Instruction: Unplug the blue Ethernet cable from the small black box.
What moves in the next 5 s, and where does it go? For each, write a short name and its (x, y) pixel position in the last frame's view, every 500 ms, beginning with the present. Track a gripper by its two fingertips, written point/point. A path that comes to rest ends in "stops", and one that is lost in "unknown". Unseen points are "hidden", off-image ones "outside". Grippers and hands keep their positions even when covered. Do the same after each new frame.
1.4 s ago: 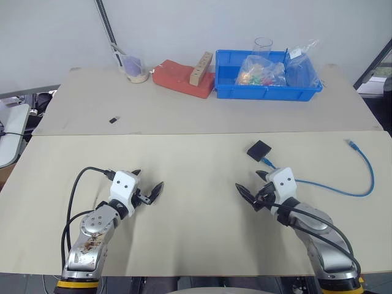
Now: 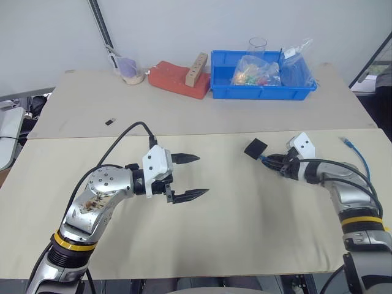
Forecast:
small black box: (256, 149) (226, 144) (204, 143) (203, 142) (209, 148) (209, 149) (210, 151) (207, 152) (195, 158) (188, 160) (184, 155)
blue Ethernet cable: (330, 175) (307, 164) (290, 157) (289, 156) (287, 155) (286, 157) (286, 158) (289, 160) (303, 164) (314, 166) (315, 167)
left gripper: (200, 158)/(209, 189) (196, 147)/(206, 164) (200, 142)/(210, 153) (203, 143)/(207, 148) (209, 149)/(213, 154) (209, 151)/(212, 157) (209, 152)/(212, 158) (206, 153)/(209, 159) (195, 159)/(198, 165) (187, 162)/(191, 167) (184, 156)/(187, 161)
right gripper: (265, 157)/(261, 161) (239, 147)/(238, 152) (221, 141)/(220, 147) (217, 143)/(218, 157) (229, 130)/(225, 146) (223, 144)/(221, 153) (222, 152)/(221, 157) (226, 155)/(225, 160) (241, 167)/(240, 171) (253, 169)/(252, 173) (255, 159)/(246, 174)

